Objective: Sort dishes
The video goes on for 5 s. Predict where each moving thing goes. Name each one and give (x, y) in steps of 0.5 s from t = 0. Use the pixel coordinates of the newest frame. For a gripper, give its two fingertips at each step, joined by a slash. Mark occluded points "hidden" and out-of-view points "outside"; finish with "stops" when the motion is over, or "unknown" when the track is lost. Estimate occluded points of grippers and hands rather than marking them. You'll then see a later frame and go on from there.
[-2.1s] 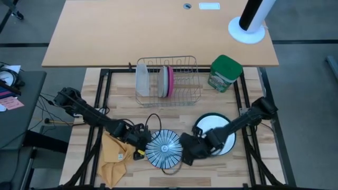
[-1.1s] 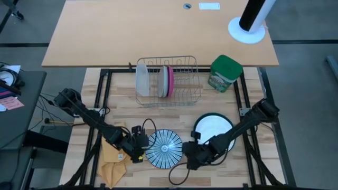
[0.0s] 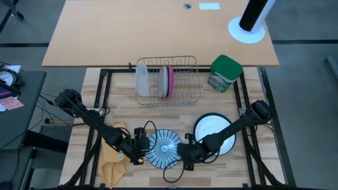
blue striped plate: (164, 149) (164, 149) (164, 149) (163, 149) (162, 149) (162, 149) (163, 149) (163, 149) (165, 149) (163, 135) (160, 121)
robot's left gripper: (150, 144)/(149, 151) (149, 145)/(148, 152) (149, 145)/(148, 152) (149, 140)/(150, 146) (144, 133)/(147, 139) (144, 133)/(147, 138) (144, 134)/(148, 139) (151, 139)/(154, 144) (154, 139)/(154, 140) (153, 132)/(153, 132) (146, 112)/(146, 112)
robot's right gripper: (180, 154)/(180, 154) (181, 152)/(181, 152) (181, 151)/(181, 151) (179, 151)/(179, 151) (179, 152)/(179, 152) (177, 155)/(178, 155) (177, 154)/(177, 154) (177, 154)/(177, 154) (177, 155)/(177, 155) (182, 148)/(182, 147) (196, 121)/(196, 120)

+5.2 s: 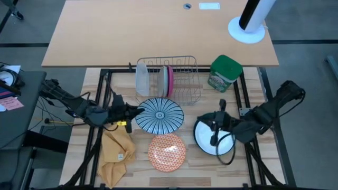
blue striped plate: (160, 116) (154, 103) (147, 94) (149, 99) (151, 105) (155, 120) (158, 136) (158, 146) (157, 149) (158, 142) (158, 119)
robot's left gripper: (144, 108)/(144, 108) (137, 97)/(137, 97) (130, 90)/(130, 90) (130, 91)/(130, 91) (135, 97)/(135, 97) (142, 119)/(142, 119) (146, 144)/(146, 144) (139, 160)/(139, 160) (138, 160)/(138, 160) (136, 148)/(136, 148) (138, 118)/(138, 118)
robot's right gripper: (197, 119)/(197, 118) (192, 120)/(192, 119) (200, 114)/(200, 113) (201, 107)/(201, 106) (200, 107)/(200, 106) (199, 114)/(200, 113) (198, 118)/(198, 117) (197, 117)/(197, 116) (197, 116)/(197, 115) (197, 113)/(198, 112) (199, 112)/(199, 112)

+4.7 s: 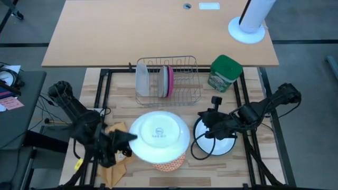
blue striped plate: (160, 137) (156, 107) (142, 91) (138, 97) (136, 102) (137, 105) (143, 105) (153, 108) (161, 104) (162, 98) (160, 94)
robot's left gripper: (137, 137)/(137, 137) (134, 108)/(134, 108) (122, 93)/(122, 93) (118, 95)/(118, 95) (116, 100)/(116, 100) (117, 98)/(117, 98) (121, 101)/(121, 101) (134, 99)/(134, 99) (144, 99)/(144, 99) (143, 93)/(143, 93) (142, 86)/(142, 86)
robot's right gripper: (198, 113)/(198, 112) (199, 112)/(199, 112) (199, 115)/(199, 114) (189, 118)/(189, 118) (189, 128)/(189, 127) (191, 126)/(191, 125) (192, 117)/(192, 116) (194, 115)/(194, 114) (194, 114)/(194, 114) (194, 114)/(194, 114) (201, 104)/(202, 103)

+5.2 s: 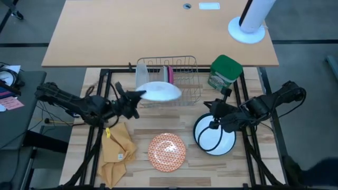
blue striped plate: (158, 92) (164, 88) (169, 83) (168, 75) (170, 73) (176, 70) (179, 74) (180, 87) (182, 100) (181, 105) (181, 109)
robot's left gripper: (147, 92)/(147, 92) (157, 103)/(157, 103) (157, 90)/(157, 90) (153, 78)/(153, 78) (157, 75)/(157, 75) (171, 76)/(171, 76) (170, 69)/(170, 69) (171, 83)/(171, 83) (172, 103)/(172, 103) (169, 102)/(169, 102) (172, 113)/(172, 113)
robot's right gripper: (204, 103)/(204, 102) (204, 103)/(204, 102) (204, 103)/(205, 102) (207, 102)/(208, 102) (208, 102)/(208, 102) (208, 102)/(208, 101) (209, 102)/(209, 101) (205, 102)/(205, 100) (199, 110)/(203, 101) (198, 112)/(201, 103) (194, 110)/(196, 103)

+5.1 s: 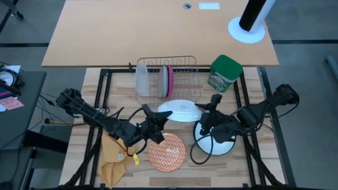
blue striped plate: (181, 110) (188, 101) (195, 91) (201, 82) (197, 73) (191, 65) (182, 62) (179, 64) (177, 64) (176, 67) (175, 69)
robot's left gripper: (172, 112)/(172, 112) (164, 98)/(166, 100) (157, 100)/(160, 104) (149, 93)/(153, 98) (158, 102)/(161, 108) (169, 101)/(170, 106) (173, 96)/(173, 102) (174, 99)/(171, 104) (170, 87)/(168, 92) (172, 79)/(171, 84) (173, 84)/(173, 85)
robot's right gripper: (193, 108)/(195, 104) (195, 98)/(196, 98) (210, 93)/(210, 92) (214, 84)/(215, 84) (212, 70)/(213, 70) (203, 71)/(203, 71) (193, 64)/(193, 64) (190, 67)/(191, 67) (189, 68)/(190, 67) (187, 74)/(187, 73) (186, 77)/(186, 76)

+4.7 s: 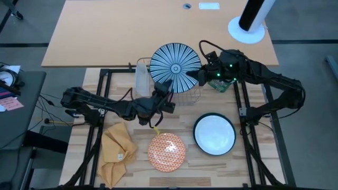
blue striped plate: (175, 68) (175, 69) (177, 72) (172, 74) (174, 80) (178, 85) (181, 90) (184, 89) (187, 81) (184, 78) (181, 77)
robot's left gripper: (172, 79)/(172, 82) (173, 85)/(173, 85) (173, 86)/(173, 86) (170, 88)/(170, 88) (170, 89)/(170, 89) (176, 97)/(176, 97) (177, 105)/(177, 105) (180, 98)/(180, 98) (186, 91)/(186, 91) (185, 87)/(185, 87) (182, 86)/(182, 86)
robot's right gripper: (186, 76)/(186, 75) (186, 77)/(186, 77) (188, 79)/(190, 77) (194, 78)/(198, 73) (213, 69)/(218, 63) (214, 83)/(220, 77) (211, 91)/(218, 85) (219, 89)/(226, 82) (221, 88)/(227, 81) (223, 84)/(230, 77) (223, 84)/(230, 77)

